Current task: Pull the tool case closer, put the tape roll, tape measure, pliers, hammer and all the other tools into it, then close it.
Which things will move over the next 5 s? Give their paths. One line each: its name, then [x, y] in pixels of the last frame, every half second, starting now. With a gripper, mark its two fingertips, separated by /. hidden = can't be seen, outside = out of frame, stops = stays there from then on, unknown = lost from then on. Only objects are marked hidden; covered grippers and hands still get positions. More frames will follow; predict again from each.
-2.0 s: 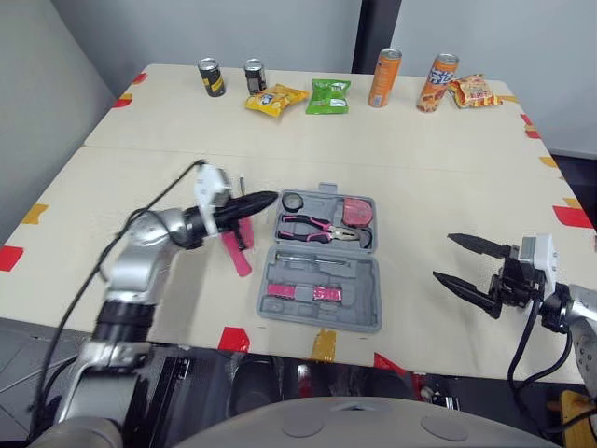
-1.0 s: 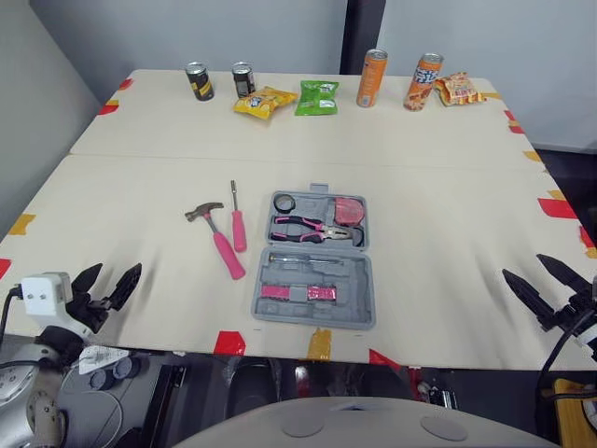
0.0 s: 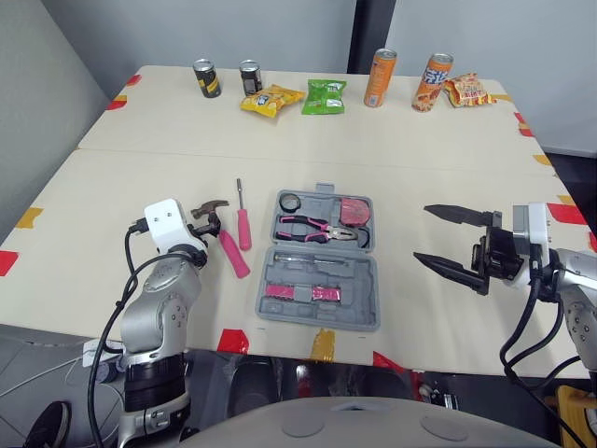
pink-handled hammer: [225, 236] [230, 234] [220, 235] [220, 236] [216, 239] [196, 248] [224, 244] [266, 253] [310, 265] [323, 273] [328, 277]
pink-handled screwdriver: [243, 218] [247, 217] [252, 216] [252, 216] [251, 216] [247, 216] [246, 217] [249, 216] [251, 215] stops
left gripper: [187, 217]/[215, 213] [207, 217]/[229, 209] [219, 212]/[227, 210] [218, 212]/[226, 210] [214, 212]/[221, 211] [206, 217]/[214, 219] [257, 223]/[260, 229] [302, 242]/[303, 248] [346, 263]/[344, 271] [361, 278]/[358, 286] [365, 282]/[361, 289]
right gripper: [424, 207]/[413, 253] [427, 215]/[417, 260] [429, 218]/[419, 264] [430, 220]/[420, 267] [427, 222]/[418, 270] [421, 224]/[414, 273] [420, 224]/[416, 275] [428, 231]/[425, 283] [438, 239]/[436, 292] stops

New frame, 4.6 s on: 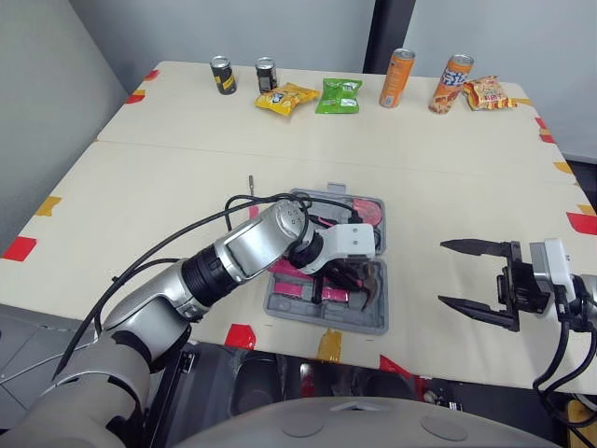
left gripper: [363, 280]/[359, 288] [366, 282]/[362, 289] [377, 275]/[368, 309] [367, 277]/[362, 297] [357, 278]/[356, 284] [349, 281]/[348, 284] [349, 276]/[348, 278] [348, 269]/[346, 280] [346, 267]/[344, 291] [354, 273]/[352, 307] [354, 284]/[352, 291]

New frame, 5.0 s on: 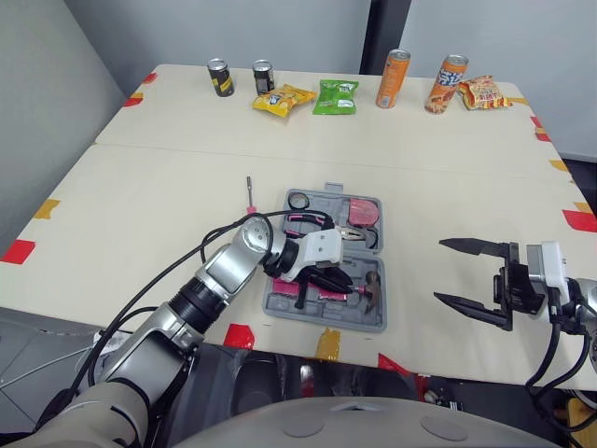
left gripper: [354, 284]/[352, 291] [351, 273]/[350, 280] [353, 272]/[351, 279] [358, 269]/[356, 274] [361, 267]/[360, 270] [356, 272]/[355, 275] [352, 274]/[351, 276] [347, 266]/[346, 268] [340, 231]/[339, 233] [272, 236]/[282, 240] [164, 268]/[193, 275]
right gripper: [438, 242]/[434, 293] [438, 241]/[433, 292] [435, 242]/[430, 292] [433, 243]/[428, 293] [432, 244]/[427, 294] [433, 246]/[428, 297] [433, 245]/[429, 297] [433, 243]/[429, 295] [432, 241]/[426, 291] [457, 253]/[443, 294] [498, 274]/[475, 302]

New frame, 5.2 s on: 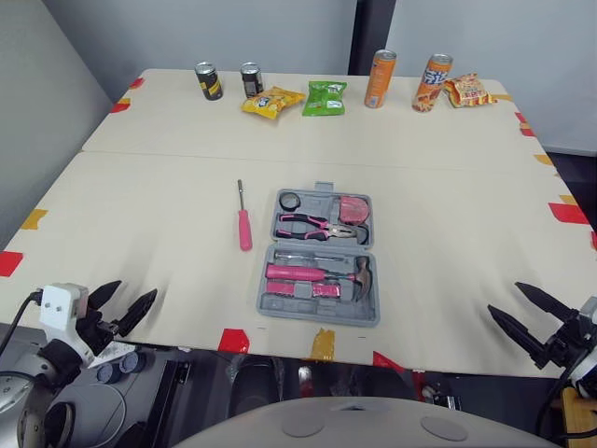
pink-handled screwdriver: [243, 219] [242, 219] [245, 218] [249, 217] [251, 217] [251, 216] [250, 215] [243, 215] [236, 214] [219, 224] [266, 268]
left gripper: [121, 281]/[157, 288] [153, 234]/[189, 239] [202, 209]/[239, 207] [226, 211]/[257, 207] [232, 214]/[261, 210] [235, 215]/[262, 212] [236, 216]/[260, 213] [233, 217]/[250, 216] [230, 218]/[241, 219] [214, 222]/[226, 229] [259, 261]/[259, 279]
right gripper: [515, 283]/[488, 305] [480, 249]/[461, 284] [434, 222]/[425, 269] [415, 215]/[412, 268] [417, 209]/[410, 258] [419, 208]/[411, 256] [419, 209]/[412, 257] [417, 210]/[409, 257] [415, 210]/[406, 258] [414, 211]/[405, 259] [424, 231]/[424, 285]

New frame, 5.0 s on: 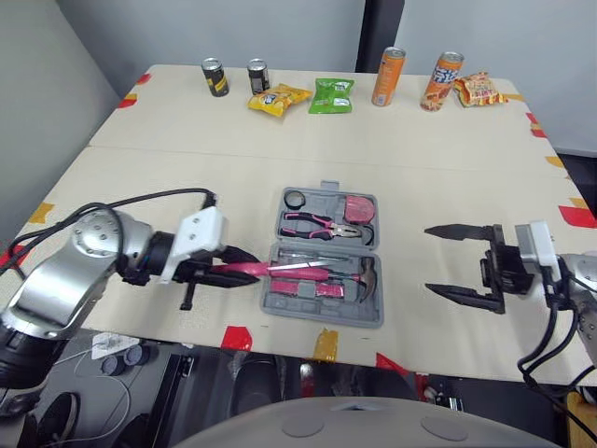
pink-handled screwdriver: [266, 268] [295, 288] [314, 300] [323, 305] [323, 306] [318, 306] [316, 305] [315, 305] stops
left gripper: [259, 261]/[259, 279] [285, 279]/[283, 298] [302, 290]/[300, 308] [311, 295]/[311, 313] [317, 290]/[315, 325] [318, 275]/[317, 311] [317, 283]/[316, 295] [314, 292]/[313, 296] [311, 294]/[310, 297] [308, 295]/[307, 298] [285, 262]/[285, 265]
right gripper: [424, 231]/[424, 285] [432, 240]/[436, 295] [436, 245]/[440, 301] [436, 247]/[441, 304] [438, 246]/[442, 303] [439, 244]/[443, 301] [435, 242]/[438, 299] [433, 241]/[434, 296] [432, 240]/[432, 293] [432, 238]/[430, 290] [423, 236]/[417, 282]

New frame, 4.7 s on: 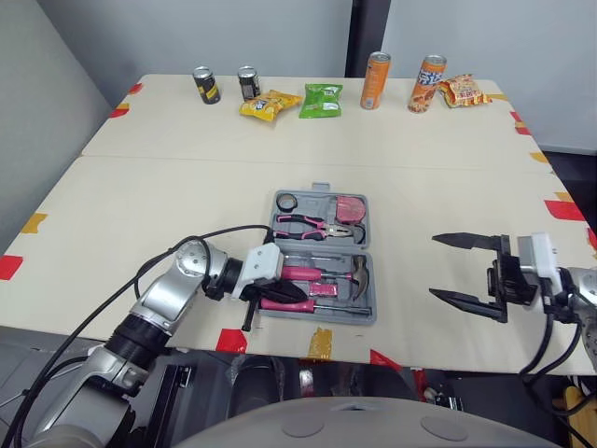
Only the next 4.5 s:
pink-handled hammer: [317, 275] [317, 275] [318, 274] [320, 274] [320, 274] [321, 274] [322, 287] [323, 302] [324, 310] [323, 308]
pink-handled screwdriver: [311, 306] [311, 306] [311, 305] [312, 305] [312, 305] [313, 305] [314, 319] [316, 337] [316, 347] [315, 344]
grey tool case: [318, 258] [318, 258] [318, 258] [320, 258] [320, 258] [321, 258] [322, 268] [323, 282] [324, 290] [323, 288]
left gripper: [307, 296]/[306, 299] [271, 240]/[271, 243] [243, 228]/[243, 231] [255, 236]/[254, 239] [266, 242]/[265, 245] [275, 241]/[274, 244] [277, 251]/[276, 254] [276, 263]/[275, 266] [276, 270]/[275, 273] [277, 269]/[276, 272]
right gripper: [432, 238]/[429, 289] [418, 234]/[409, 277] [390, 244]/[389, 247] [371, 250]/[371, 253] [367, 249]/[367, 251] [365, 248]/[365, 251] [367, 259]/[367, 261] [370, 271]/[370, 274] [371, 279]/[371, 282] [370, 277]/[370, 280]

